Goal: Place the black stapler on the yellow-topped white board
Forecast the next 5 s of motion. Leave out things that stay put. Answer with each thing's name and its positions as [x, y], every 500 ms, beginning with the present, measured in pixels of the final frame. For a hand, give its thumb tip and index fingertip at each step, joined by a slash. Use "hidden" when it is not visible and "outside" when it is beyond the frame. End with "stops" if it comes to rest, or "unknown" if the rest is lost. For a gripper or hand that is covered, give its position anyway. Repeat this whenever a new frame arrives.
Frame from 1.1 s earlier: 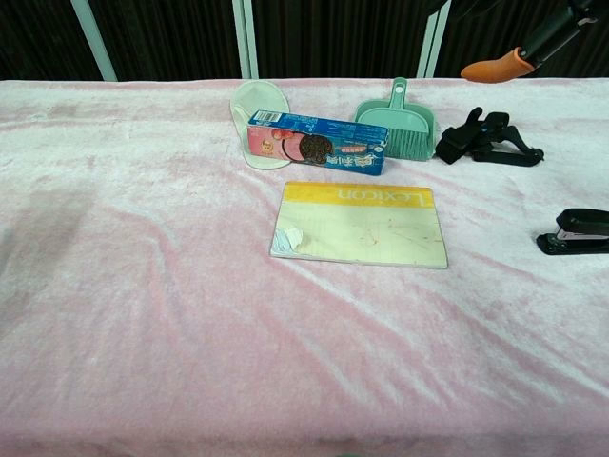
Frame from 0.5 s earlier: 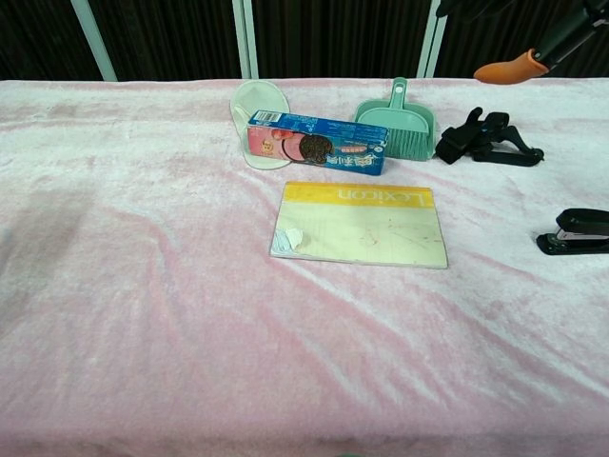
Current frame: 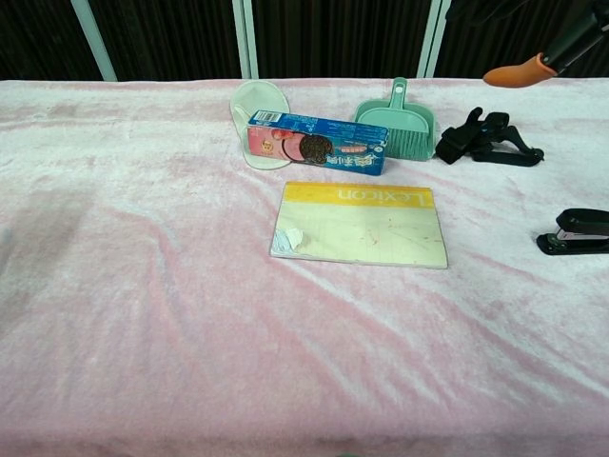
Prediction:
black stapler: [590, 231] [590, 231] [590, 231] [590, 231] [589, 228] [587, 223] [550, 198] [468, 186] [382, 194] [354, 194] [356, 201]
robot hand with orange thumb: [484, 78]/[447, 19] [569, 138]/[522, 55] [607, 198]/[579, 140] [606, 229]/[574, 176] [598, 234]/[573, 192] [590, 227]/[576, 200] [550, 201]/[536, 177] [461, 186]/[452, 162] [369, 192]/[367, 169] [341, 194]/[340, 170] [345, 205]/[341, 177]

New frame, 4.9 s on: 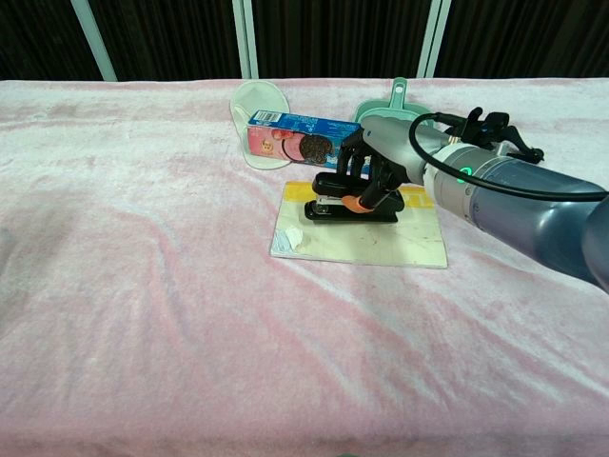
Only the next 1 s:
robot hand with orange thumb: [343, 200]/[341, 177] [354, 225]/[342, 174] [430, 181]/[413, 103]

